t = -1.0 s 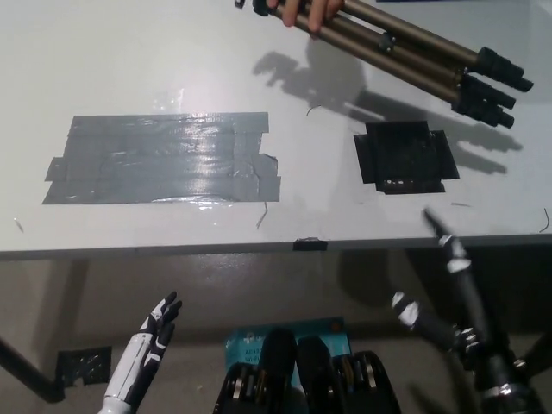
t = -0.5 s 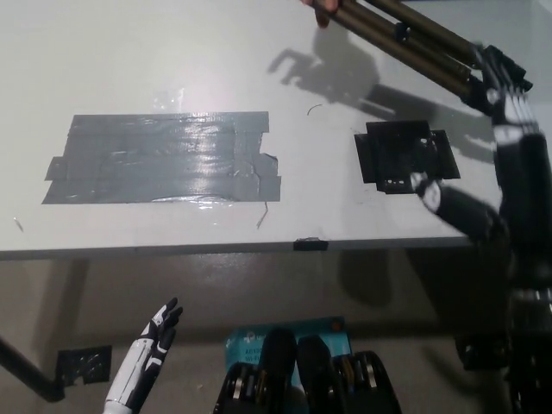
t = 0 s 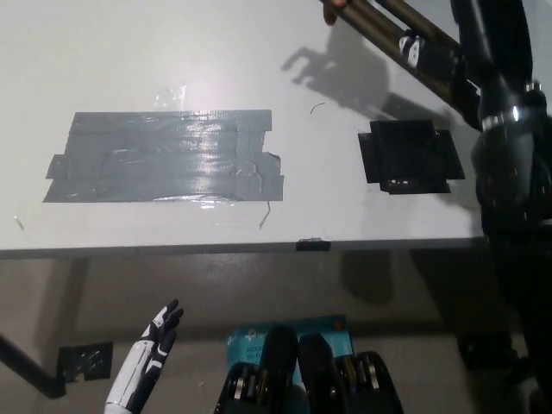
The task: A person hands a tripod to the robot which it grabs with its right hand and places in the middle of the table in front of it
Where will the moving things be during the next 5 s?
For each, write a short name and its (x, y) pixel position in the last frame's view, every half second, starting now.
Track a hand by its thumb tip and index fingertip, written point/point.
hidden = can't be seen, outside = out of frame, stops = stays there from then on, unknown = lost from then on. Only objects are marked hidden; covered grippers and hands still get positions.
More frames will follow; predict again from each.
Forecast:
bronze and black folded tripod: (410, 35) (412, 39) (407, 46) (407, 54) (395, 67) (390, 73) (391, 75) (387, 94) (399, 134) (396, 158) (394, 161)
left robot hand: (173, 330)/(176, 300) (176, 331)/(178, 299) (184, 329)/(180, 293) (187, 326)/(181, 289) (189, 323)/(182, 286) (189, 318)/(183, 281) (189, 313)/(185, 277) (190, 307)/(187, 271) (191, 306)/(187, 270) (192, 302)/(187, 267) (194, 298)/(189, 262)
right robot hand: (402, 39)/(457, 0) (380, 42)/(421, 0) (359, 58)/(396, 0) (366, 79)/(385, 4) (366, 96)/(380, 26) (369, 102)/(386, 47) (369, 102)/(383, 44) (366, 121)/(375, 61) (377, 162)/(374, 95) (366, 131)/(365, 40) (366, 68)/(397, 5)
human hand: (330, 0)/(318, 0) (333, 0)/(319, 0) (324, 0)/(310, 2) (326, 0)/(314, 13) (323, 0)/(312, 24) (322, 0)/(311, 27) (328, 0)/(315, 22) outside outside outside outside

